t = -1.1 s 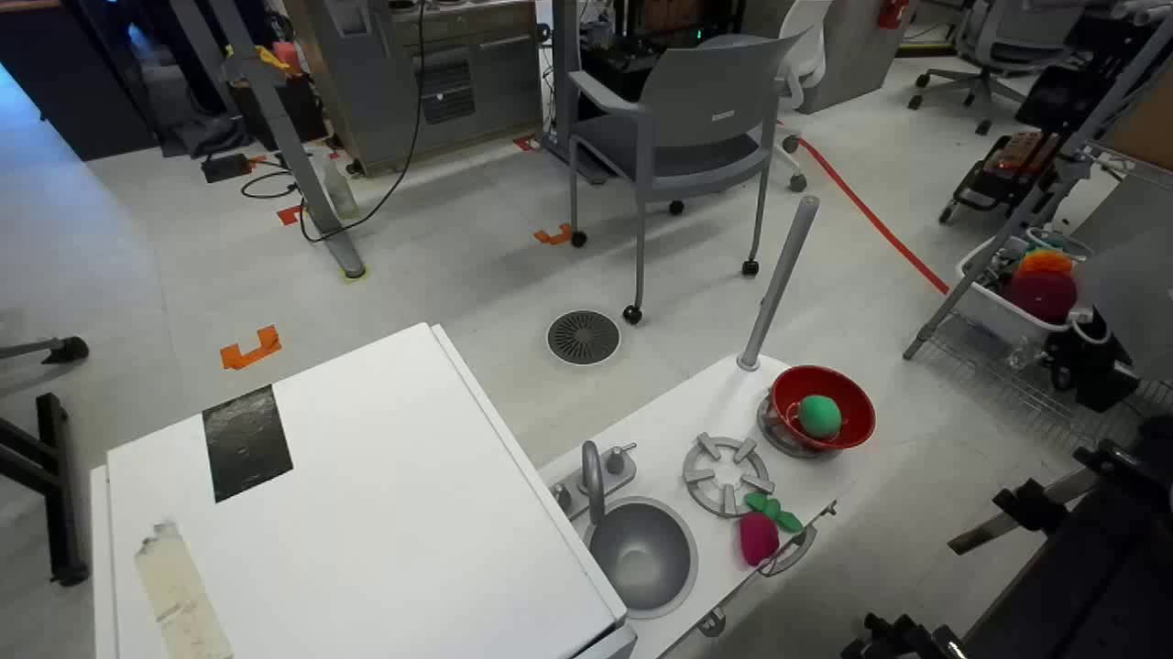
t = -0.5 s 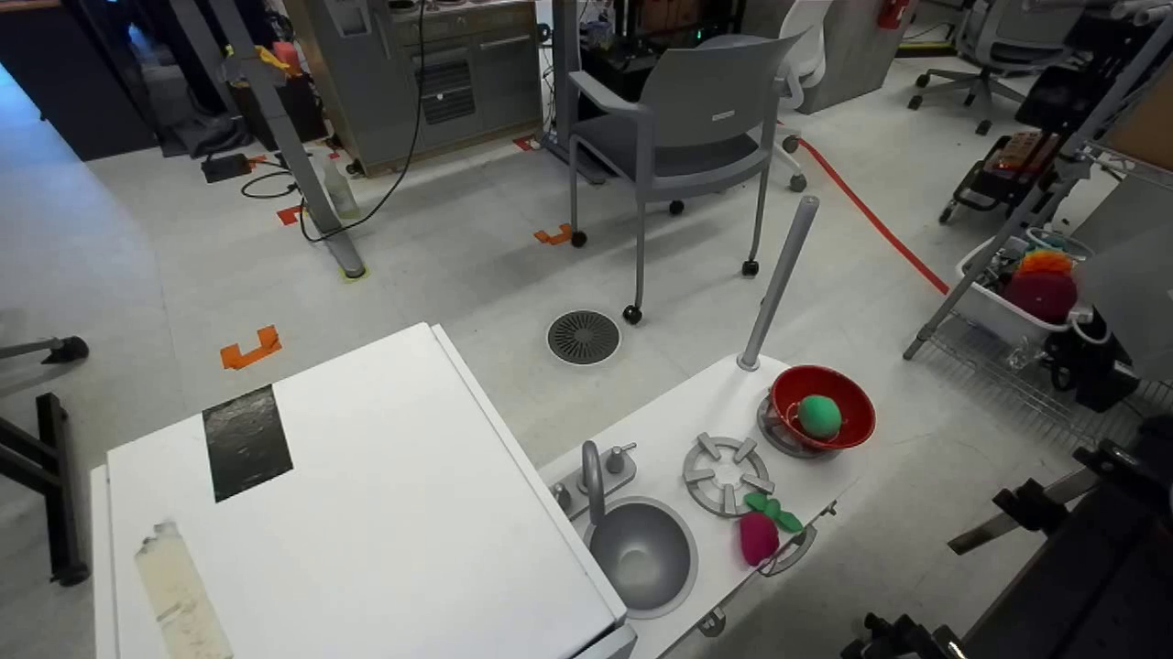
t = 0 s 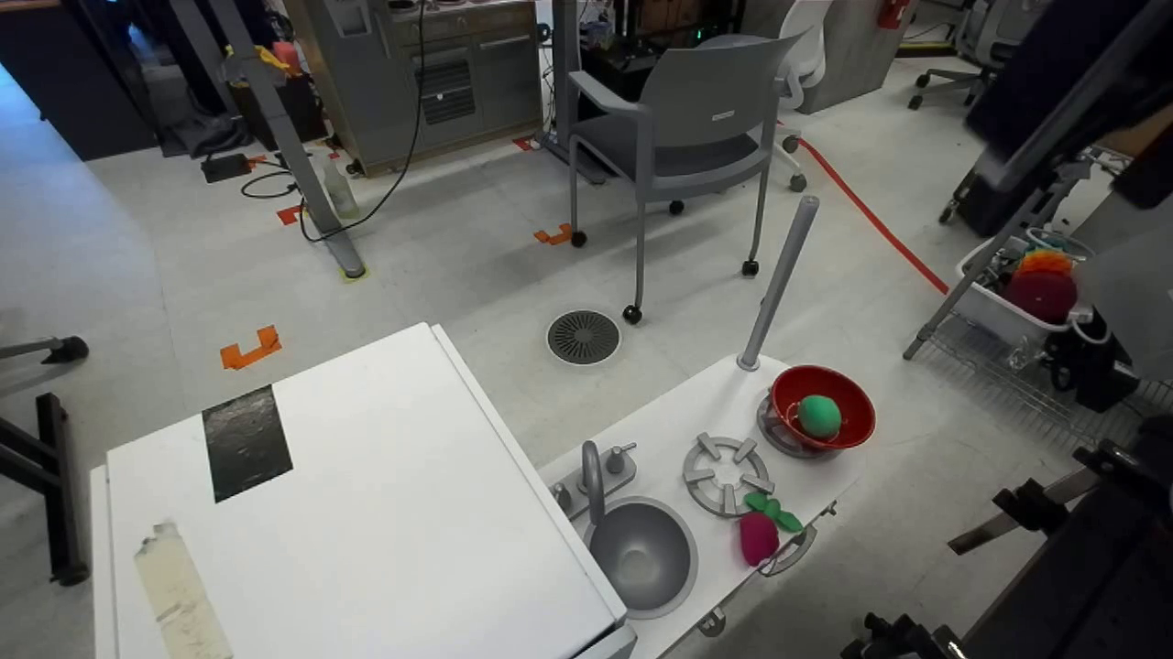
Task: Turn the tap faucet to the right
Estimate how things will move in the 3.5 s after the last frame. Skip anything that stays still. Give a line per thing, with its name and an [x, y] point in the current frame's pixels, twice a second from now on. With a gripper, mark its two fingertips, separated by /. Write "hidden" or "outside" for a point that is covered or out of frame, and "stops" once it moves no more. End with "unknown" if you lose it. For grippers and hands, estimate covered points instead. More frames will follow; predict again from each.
gray toy faucet: [592, 480] [592, 480] [592, 480] [592, 480] [593, 479] [596, 475] [605, 469] [612, 463]
gripper: [1127, 191]/[981, 218] [901, 359]/[793, 388] [754, 441]/[673, 464] [690, 474]/[620, 492] [662, 492]/[595, 512] [663, 486]/[602, 508] [713, 490]/[652, 509] [778, 447]/[718, 459]

